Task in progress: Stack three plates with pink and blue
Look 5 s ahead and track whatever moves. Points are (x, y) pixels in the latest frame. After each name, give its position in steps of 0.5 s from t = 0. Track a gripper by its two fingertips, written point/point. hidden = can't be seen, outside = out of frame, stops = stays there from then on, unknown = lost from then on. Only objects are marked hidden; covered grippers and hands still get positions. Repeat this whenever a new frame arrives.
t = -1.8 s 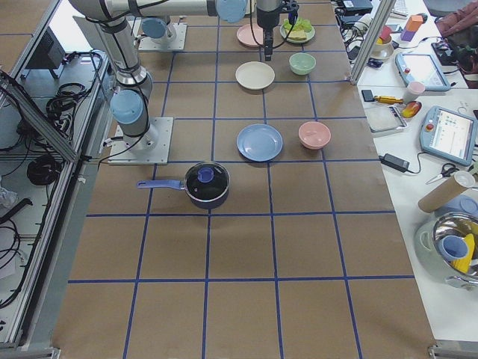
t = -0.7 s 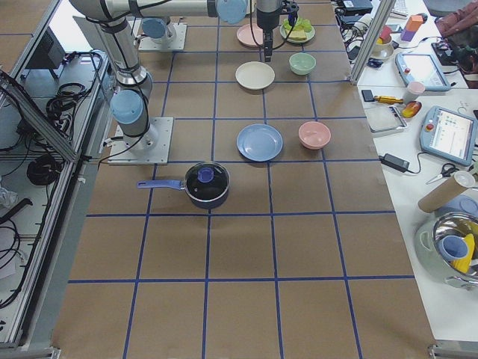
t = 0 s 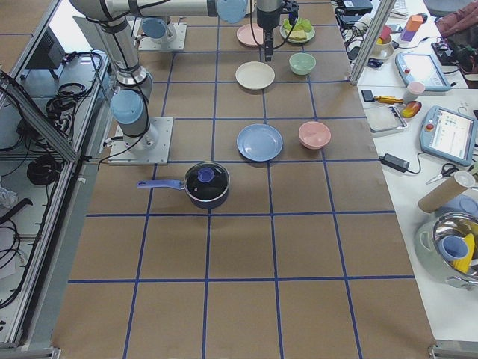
pink plate: (253, 35) (253, 35) (253, 35) (253, 35) (253, 35) (253, 40) (252, 48) (251, 56) (252, 62) (254, 68) (255, 74)
robot's left gripper: outside outside/(256, 8) (252, 25)/(252, 34) (253, 38)/(252, 47) (253, 43)/(252, 47) (256, 40)/(256, 41) (261, 42)/(261, 43) (259, 54)/(259, 55) (257, 70)/(257, 70) (257, 75)/(258, 79) (260, 63)/(261, 76)
robot's right gripper: (268, 45)/(268, 60) (268, 45)/(268, 61) (268, 45)/(268, 61) (268, 46)/(268, 61) (268, 46)/(268, 61) (267, 46)/(268, 62) (269, 47)/(269, 63) (273, 84)/(271, 102) (271, 136)/(272, 156) (271, 153)/(272, 172) (267, 153)/(268, 170)

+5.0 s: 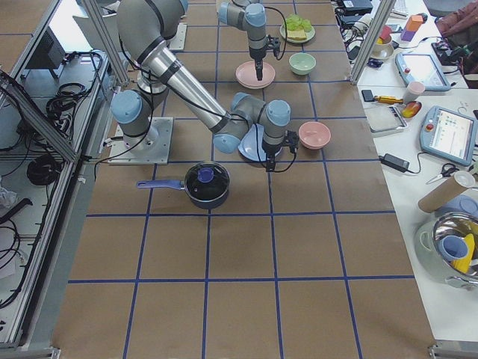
blue plate: (259, 142) (259, 142) (259, 142) (261, 137) (264, 124) (264, 98) (265, 72) (262, 71) (258, 71) stops
robot's left gripper: (259, 65)/(260, 77) (259, 34)/(257, 48) (250, 4)/(247, 14) outside outside stops
robot's right gripper: (267, 153)/(269, 170) (263, 153)/(264, 169) (262, 158)/(262, 166) (264, 158)/(264, 159) (268, 137)/(268, 138) (269, 101)/(269, 102) (264, 81)/(264, 82) (262, 79)/(261, 80) (261, 79)/(260, 81) (272, 73)/(270, 87) (287, 65)/(288, 80)

